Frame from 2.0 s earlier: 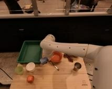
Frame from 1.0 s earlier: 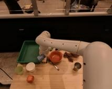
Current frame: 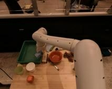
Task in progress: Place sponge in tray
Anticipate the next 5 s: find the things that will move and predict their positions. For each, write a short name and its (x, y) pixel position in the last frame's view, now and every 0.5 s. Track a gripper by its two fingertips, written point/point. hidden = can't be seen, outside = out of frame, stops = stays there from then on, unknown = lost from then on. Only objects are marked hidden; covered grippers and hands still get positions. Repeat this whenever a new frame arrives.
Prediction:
blue sponge: (39, 54) (38, 53) (37, 52) (37, 51) (37, 51) (37, 51) (36, 51) (36, 51) (36, 50) (37, 50) (37, 50)
robot's right gripper: (43, 54)/(42, 54) (42, 53)/(41, 53) (41, 52)/(40, 52) (41, 51)/(40, 51) (40, 50)/(39, 50) (40, 51)/(39, 50) (40, 51)/(39, 50) (40, 51)/(39, 50) (40, 50)/(39, 50) (41, 51)/(38, 50) (44, 51)/(35, 49)

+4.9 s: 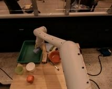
robot's right gripper: (44, 51)/(35, 49) (45, 51)/(35, 49) (42, 51)/(38, 50) (40, 50)/(39, 50) stops

